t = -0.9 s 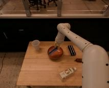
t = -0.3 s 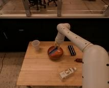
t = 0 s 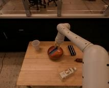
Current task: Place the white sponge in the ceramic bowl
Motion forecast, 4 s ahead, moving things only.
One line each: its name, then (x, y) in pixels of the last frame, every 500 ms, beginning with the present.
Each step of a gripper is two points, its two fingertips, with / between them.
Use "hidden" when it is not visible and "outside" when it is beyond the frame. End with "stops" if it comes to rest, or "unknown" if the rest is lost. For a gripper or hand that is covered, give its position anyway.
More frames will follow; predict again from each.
blue sponge: (53, 51) (53, 51) (53, 51) (54, 51) (54, 51) (56, 54) (57, 55) stops
robot's right gripper: (57, 49)/(55, 48) (58, 49)/(54, 48) (58, 49)/(55, 48) (58, 49)/(54, 48) stops

